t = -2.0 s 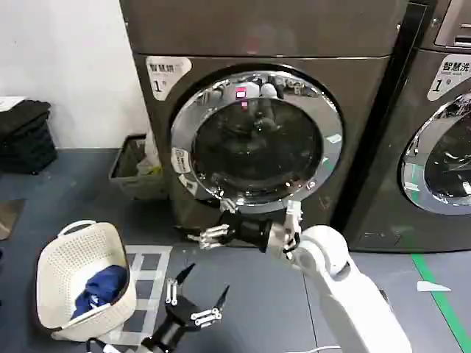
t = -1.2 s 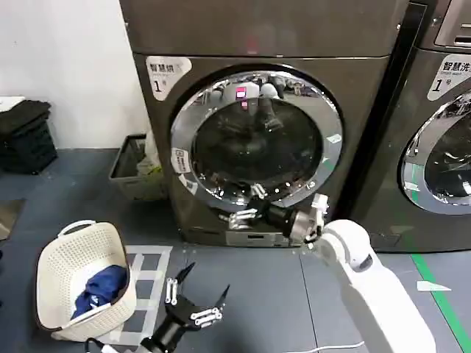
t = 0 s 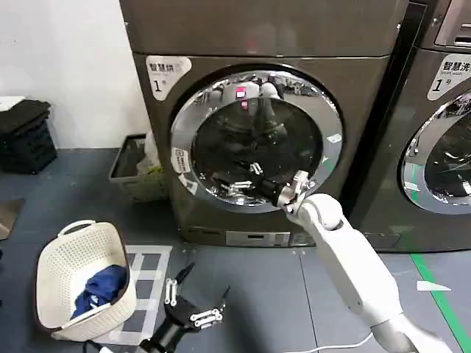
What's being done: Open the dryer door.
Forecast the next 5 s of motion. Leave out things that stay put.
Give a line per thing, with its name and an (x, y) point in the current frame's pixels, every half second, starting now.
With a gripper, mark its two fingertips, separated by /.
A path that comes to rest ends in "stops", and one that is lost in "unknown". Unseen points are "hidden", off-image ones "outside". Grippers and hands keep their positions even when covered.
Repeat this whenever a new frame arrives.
round glass dryer door: (256, 141) (257, 140) (257, 140) (257, 140) (257, 140) (256, 141) (254, 143) (252, 148) (252, 154) (252, 162) (255, 171)
left gripper: (195, 263)/(230, 286) (196, 262)/(231, 285) (196, 261)/(231, 284) (196, 261)/(231, 284) (196, 260)/(231, 283) (195, 260)/(231, 283) (194, 261)/(230, 283) (184, 261)/(219, 282) (163, 260)/(199, 280) (133, 235)/(169, 245) (126, 213)/(161, 223)
right gripper: (211, 177)/(233, 162) (205, 177)/(226, 161) (199, 178)/(219, 162) (190, 180)/(209, 162) (180, 182)/(200, 162) (173, 184)/(193, 163) (166, 191)/(188, 167) (162, 202)/(186, 176) (165, 214)/(188, 188) (172, 234)/(193, 204) (183, 256)/(200, 216)

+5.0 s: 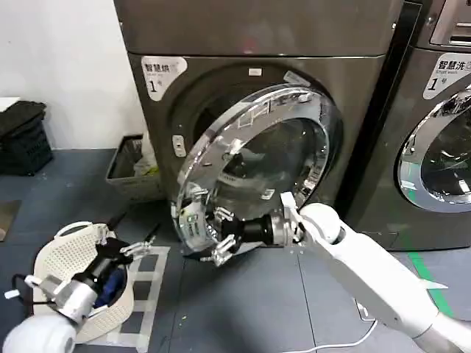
round glass dryer door: (255, 171) (264, 181) (273, 188) (279, 192) (309, 206) (339, 218) (352, 222) (385, 225) (403, 224) (417, 220) (424, 200)
left gripper: (126, 213)/(161, 223) (136, 204)/(174, 220) (167, 200)/(199, 237) (208, 206)/(226, 252) (235, 213)/(252, 251) (257, 219)/(277, 256) (290, 221)/(311, 262) (313, 218)/(333, 258) (341, 213)/(359, 254) (362, 199)/(383, 236) (368, 190)/(394, 222)
right gripper: (183, 256)/(200, 216) (208, 279)/(214, 232) (243, 296)/(236, 247) (289, 301)/(277, 250) (337, 299)/(338, 251) (413, 292)/(436, 252) outside outside outside outside outside

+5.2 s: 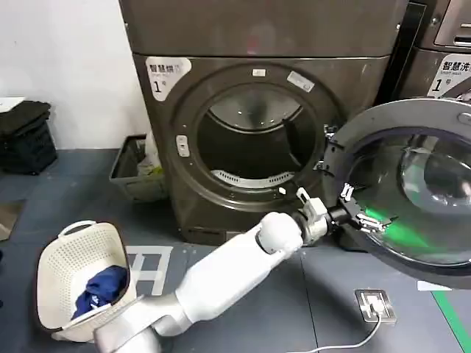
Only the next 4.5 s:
left gripper: (370, 186)/(398, 217) (375, 187)/(402, 218) (360, 197)/(392, 234) (312, 202)/(352, 243) (204, 199)/(238, 212) (116, 219)/(154, 217) (75, 251)/(112, 235) (66, 271)/(99, 250) (61, 276)/(92, 254) (60, 275)/(90, 252)

